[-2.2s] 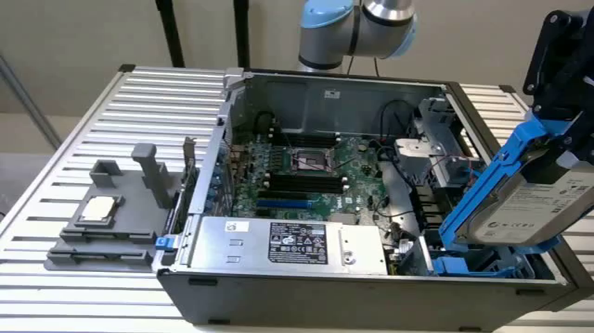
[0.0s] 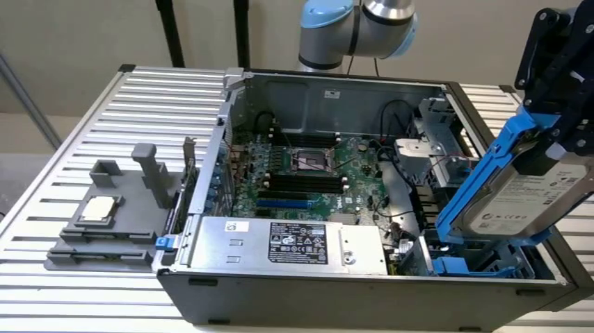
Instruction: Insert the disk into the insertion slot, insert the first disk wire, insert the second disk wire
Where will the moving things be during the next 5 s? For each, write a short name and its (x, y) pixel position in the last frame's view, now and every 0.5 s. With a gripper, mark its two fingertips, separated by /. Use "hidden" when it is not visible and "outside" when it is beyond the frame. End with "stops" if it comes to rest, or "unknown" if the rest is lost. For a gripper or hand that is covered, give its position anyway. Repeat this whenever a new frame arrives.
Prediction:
hard disk in blue caddy: (534, 182) (530, 187) (526, 193) (525, 195) (524, 197) (523, 198) (522, 200) stops
gripper: (516, 147)/(531, 167) (514, 154)/(527, 173) (510, 160)/(524, 179) (509, 163)/(522, 182) (509, 165)/(521, 184) (508, 165)/(520, 184) (507, 167)/(519, 186) stops

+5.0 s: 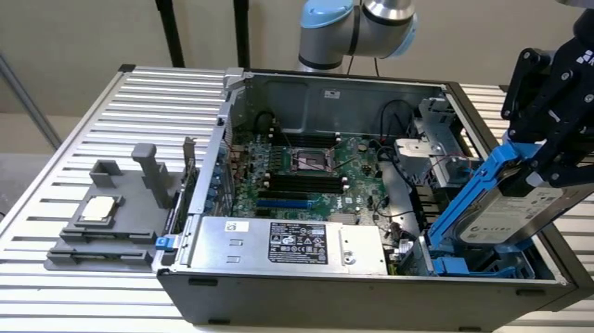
hard disk in blue caddy: (517, 199) (516, 201) (515, 201) (515, 203) (514, 204) (513, 205) (512, 206) stops
gripper: (503, 169)/(516, 188) (503, 170)/(515, 190) (502, 171)/(514, 191) (502, 172)/(514, 191) (502, 174)/(514, 193) (502, 176)/(514, 196) (501, 177)/(513, 197) (501, 178)/(512, 198) stops

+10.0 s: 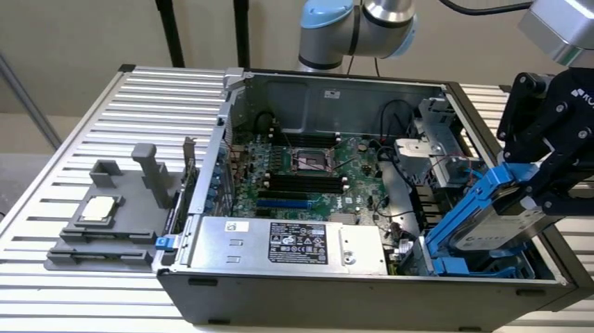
hard disk in blue caddy: (508, 212) (506, 214) (504, 216) (504, 216) (502, 216) (501, 216) (496, 218) (479, 236) (462, 254) (452, 265) (452, 265)

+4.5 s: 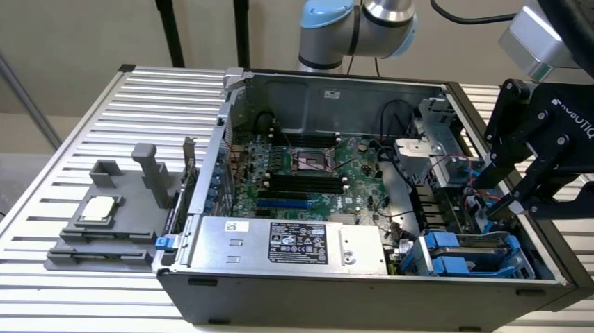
gripper: (487, 185)/(502, 211) (487, 185)/(502, 211) (489, 185)/(504, 212) (505, 189)/(521, 215) (515, 194)/(531, 220) (524, 198)/(540, 223) (518, 200)/(534, 225) (513, 204)/(528, 228) (508, 206)/(522, 230) (501, 207)/(516, 232) (489, 202)/(509, 236)

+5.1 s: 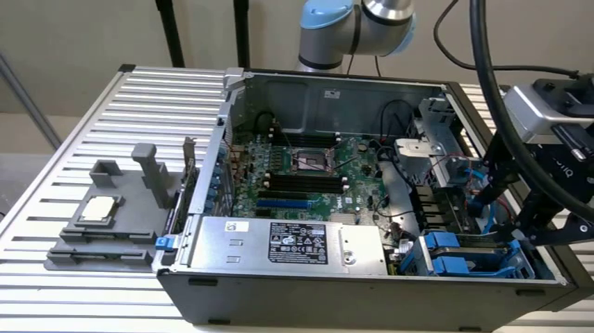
gripper: (488, 202)/(508, 236) (485, 199)/(504, 232) (479, 192)/(498, 224) (480, 192)/(499, 224) (485, 194)/(502, 222) (493, 198)/(503, 216) (508, 193)/(520, 211) (512, 192)/(523, 210) (510, 196)/(521, 213) (506, 201)/(517, 218) (499, 206)/(510, 223)

